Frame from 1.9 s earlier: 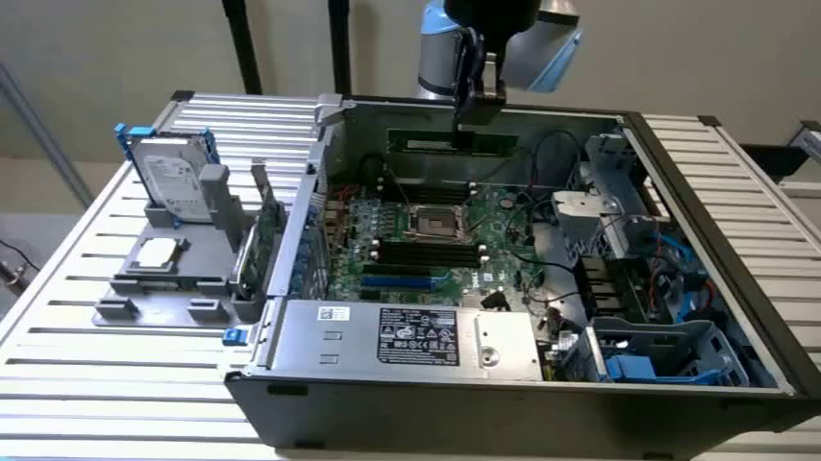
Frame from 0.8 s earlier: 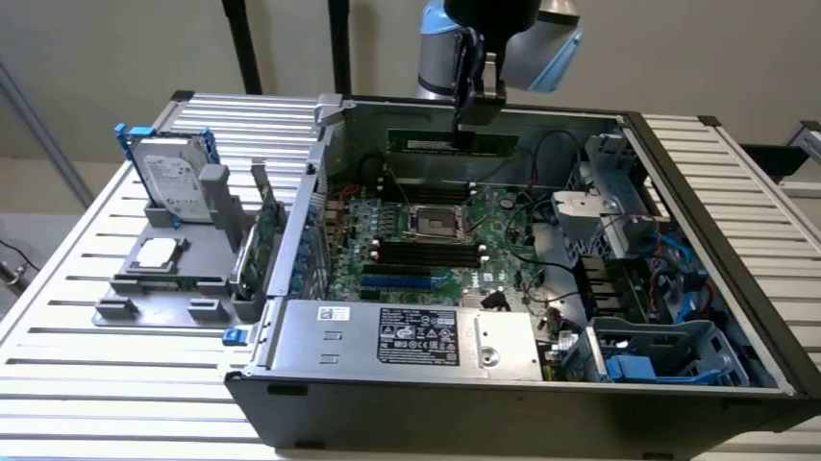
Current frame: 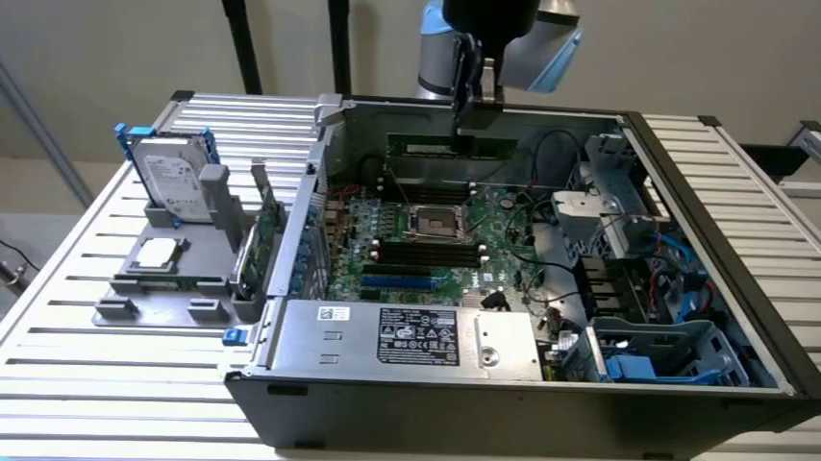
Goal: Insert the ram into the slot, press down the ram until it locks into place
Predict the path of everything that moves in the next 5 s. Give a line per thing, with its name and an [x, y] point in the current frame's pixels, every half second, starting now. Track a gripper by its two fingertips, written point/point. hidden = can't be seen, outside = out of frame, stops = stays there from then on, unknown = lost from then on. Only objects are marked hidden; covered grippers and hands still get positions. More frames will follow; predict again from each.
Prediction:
green RAM stick: [452, 147] [449, 154] [447, 161] [446, 167] [445, 173] [443, 179] [442, 185] [441, 191] [439, 197] [438, 203] [438, 209]
gripper: [459, 144]/[459, 146] [456, 151]/[456, 153] [453, 158]/[453, 160] [451, 164]/[452, 166] [450, 171]/[450, 173] [449, 177]/[449, 179] [448, 183]/[448, 185] [446, 190]/[447, 192] [445, 196]/[446, 198] [444, 202]/[445, 204] [443, 207]/[444, 209]

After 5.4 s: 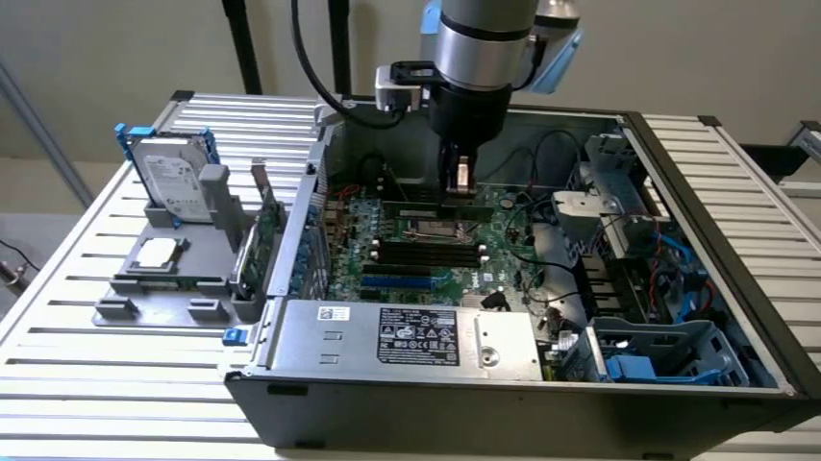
green RAM stick: [437, 214] [436, 219] [436, 225] [436, 230] [435, 235] [434, 240] [433, 245] stops
gripper: [443, 212]/[443, 214] [442, 217]/[442, 219] [441, 223]/[441, 225] [440, 228]/[440, 230] [439, 233]/[439, 235] [438, 239]/[438, 241] [437, 243]/[437, 245] stops

